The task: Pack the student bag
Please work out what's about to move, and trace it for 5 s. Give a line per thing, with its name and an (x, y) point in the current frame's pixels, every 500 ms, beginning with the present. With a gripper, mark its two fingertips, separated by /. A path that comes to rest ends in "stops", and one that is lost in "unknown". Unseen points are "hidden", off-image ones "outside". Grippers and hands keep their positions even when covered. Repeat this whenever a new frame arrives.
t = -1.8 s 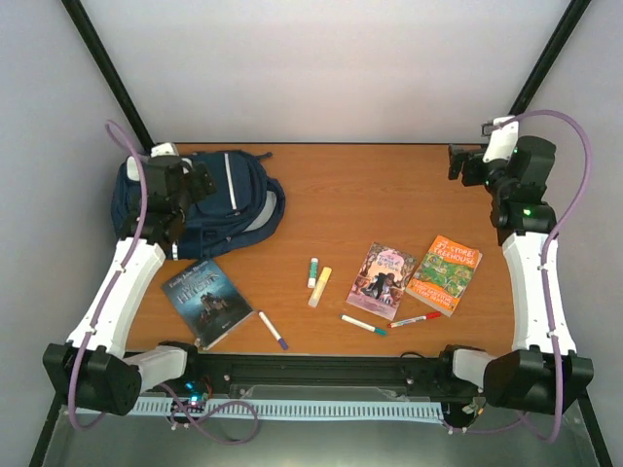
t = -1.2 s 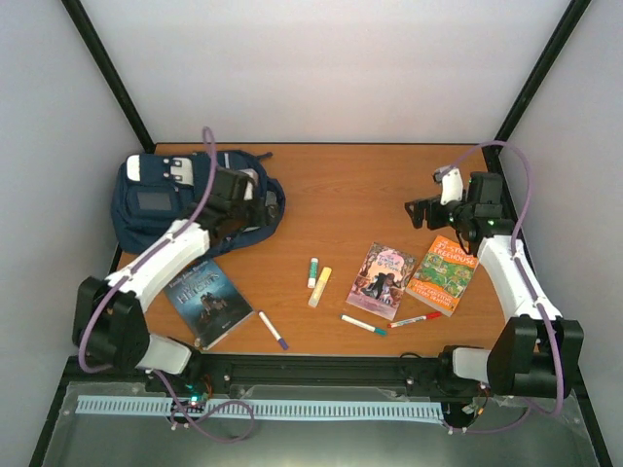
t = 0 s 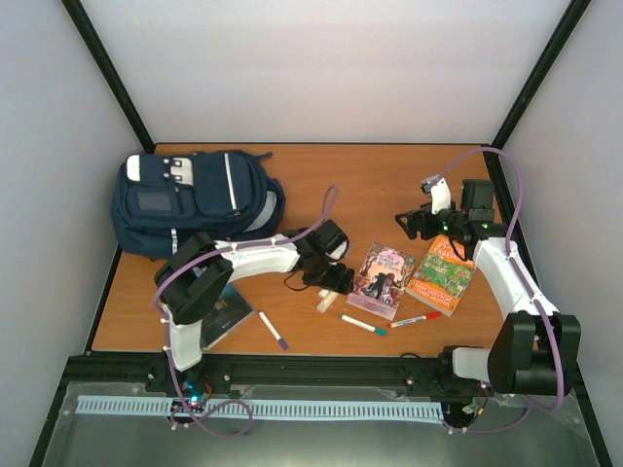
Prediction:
navy backpack: (196, 203) (196, 203) (196, 203) (196, 203) (196, 203) (238, 201) (284, 200) (288, 211) (285, 213) (287, 211) (306, 201)
green and white glue stick: (328, 283) (333, 284) (339, 286) (340, 286) (340, 286) (340, 286) (339, 287) (336, 294) stops
robot's left gripper: (327, 284)/(353, 291) (320, 248)/(351, 257) (257, 183)/(286, 183) (238, 186)/(263, 187) (240, 184)/(252, 185) (263, 186)/(264, 186) (338, 198)/(339, 198) (303, 212)/(306, 213) (224, 205)/(260, 201) (233, 226)/(262, 211) (264, 201)/(291, 189)
robot's right gripper: (396, 218)/(421, 208) (396, 218)/(421, 208) (394, 219)/(417, 210) (393, 221)/(416, 212) (391, 225)/(413, 217) (390, 227)/(411, 218) (389, 228)/(410, 220) (389, 228)/(409, 220) (384, 226)/(405, 218) (353, 224)/(373, 219) (350, 245)/(364, 240)

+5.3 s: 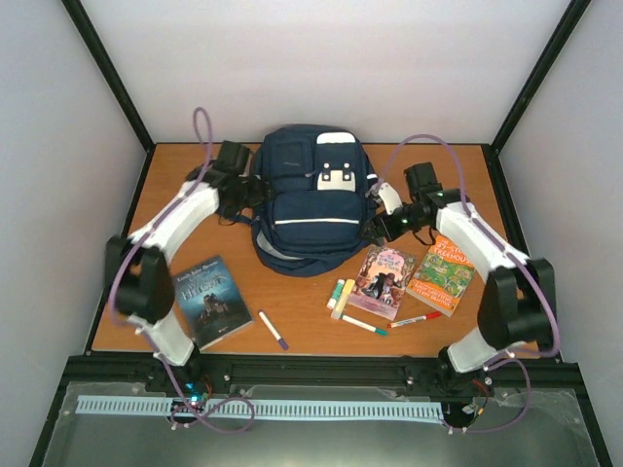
dark blue Wuthering Heights book: (212, 303) (212, 303) (216, 297) (220, 291) (228, 283) (241, 272) (240, 272) stops
robot's left gripper: (239, 207)/(271, 194) (191, 263)/(227, 248) (175, 309)/(205, 284) (184, 317)/(211, 291) (214, 301)/(239, 276) (216, 286)/(244, 265) (204, 283)/(233, 263) (209, 295)/(235, 274) (217, 291)/(241, 269) (218, 282)/(238, 261) (225, 290)/(239, 272)
robot's right gripper: (360, 237)/(378, 225) (343, 243)/(356, 229) (329, 255)/(341, 240) (332, 261)/(344, 244) (320, 272)/(330, 257) (286, 271)/(293, 260) (260, 272)/(266, 265) (258, 272)/(267, 262) stops

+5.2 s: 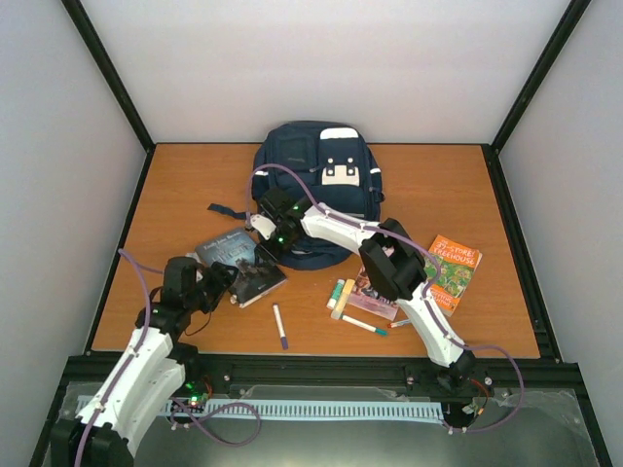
dark blue Wuthering Heights book: (240, 267) (241, 265) (241, 264) (243, 260) (241, 262) (241, 234) (278, 182) (340, 161) (360, 157) (366, 161) (378, 166)
robot's left gripper: (225, 286)/(238, 269) (229, 284)/(238, 269) (228, 281)/(236, 262) (229, 269)/(234, 255) (232, 271)/(237, 262) (226, 255)/(231, 248) (253, 189)/(257, 185) (328, 171)/(331, 169) (335, 171)/(338, 169) (345, 173)/(347, 171) (343, 185)/(353, 179)
robot's right gripper: (256, 268)/(266, 258) (257, 266)/(267, 256) (254, 271)/(266, 259) (252, 277)/(262, 265) (252, 279)/(262, 268) (266, 260)/(276, 247) (358, 190)/(373, 179) (367, 192)/(377, 187) (374, 189)/(378, 187) (382, 187)/(383, 188) (387, 190)/(388, 191)

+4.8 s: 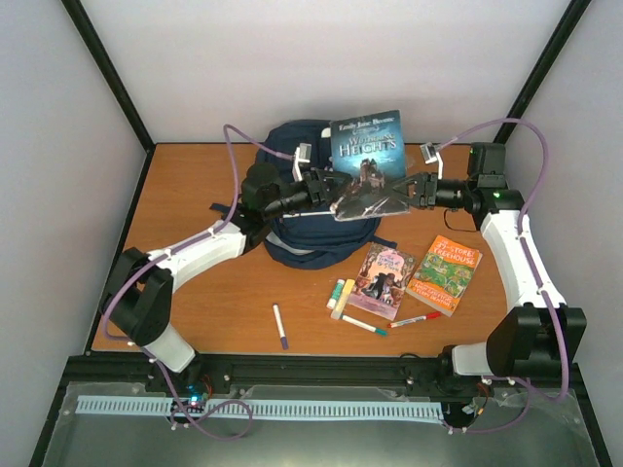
navy backpack: (318, 194) (318, 194) (318, 194) (318, 194) (307, 196) (290, 200) (278, 202) stops
dark blue Wuthering Heights book: (369, 165) (387, 167) (403, 198) (413, 199) (415, 200) (415, 201) (415, 201) (418, 202) (429, 204) stops
robot's left gripper: (346, 182)/(351, 178) (332, 185)/(347, 179) (299, 207)/(319, 213) (265, 209)/(287, 209) (278, 212)/(293, 210) (265, 211)/(268, 210) (239, 225)/(256, 216) (306, 202)/(325, 207) (330, 225)/(345, 237) (331, 233)/(340, 242) (333, 236)/(339, 242)
robot's right gripper: (386, 188)/(387, 189) (401, 190)/(403, 191) (416, 222)/(421, 221) (426, 222)/(431, 221) (426, 223)/(431, 222) (426, 223)/(431, 223) (426, 223)/(431, 223) (428, 223)/(432, 223) (439, 224)/(443, 225) stops

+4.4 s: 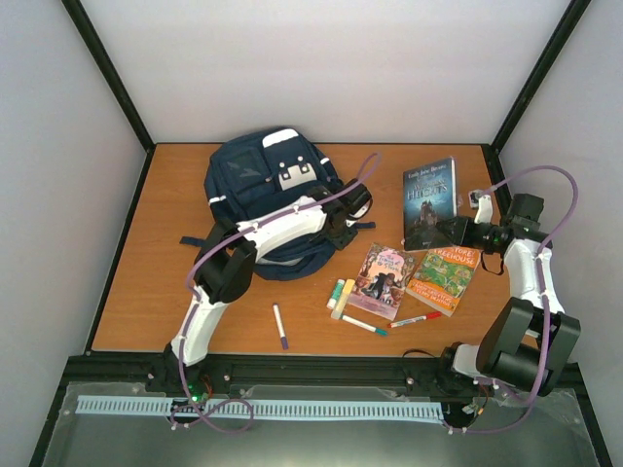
navy backpack: (277, 202) (277, 202) (277, 202) (276, 202) (274, 198) (275, 197) (281, 198) (288, 200) (293, 202) (297, 205) (298, 204)
dark blue Wuthering Heights book: (429, 204) (429, 205) (429, 205) (428, 206) (421, 203) (378, 225) (350, 238) (329, 245) (313, 247) (311, 225) (306, 207)
robot's left gripper: (332, 232)/(342, 241) (331, 235)/(338, 241) (334, 238)/(338, 243) (331, 240)/(331, 240) (324, 209)/(325, 210) (318, 180)/(318, 180) (324, 169)/(324, 170) (329, 165)/(329, 165) (329, 159)/(330, 160) stops
robot's right gripper: (439, 224)/(443, 225) (438, 225)/(443, 226) (438, 225)/(443, 226) (438, 225)/(443, 227) (433, 223)/(437, 225) (393, 231)/(394, 234) (359, 254)/(362, 258) (327, 245)/(330, 249) (330, 247)/(333, 251) (326, 224)/(329, 227) (320, 210)/(323, 214)

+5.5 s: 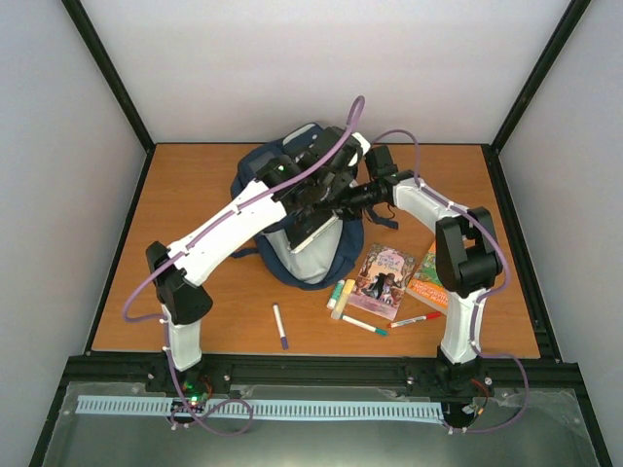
dark blue Wuthering Heights book: (304, 208) (307, 225) (307, 232) (307, 233) (307, 233) (305, 230) (297, 214) (295, 208) hidden hidden hidden
robot's left gripper: (331, 161)/(331, 162) (326, 168)/(326, 169) (325, 176)/(325, 176) (321, 177)/(321, 177) (321, 177)/(321, 177) (321, 178)/(321, 178) (319, 181)/(319, 181) (317, 181)/(317, 182) (312, 184)/(313, 185) stops
robot's right gripper: (314, 207)/(321, 214) (325, 226)/(338, 228) (345, 248)/(351, 240) (337, 276)/(336, 258) (324, 267)/(319, 247) (321, 272)/(314, 252) (307, 248)/(304, 236) (301, 234)/(298, 223) (303, 248)/(301, 243) (295, 242)/(295, 242) (300, 236)/(299, 234)

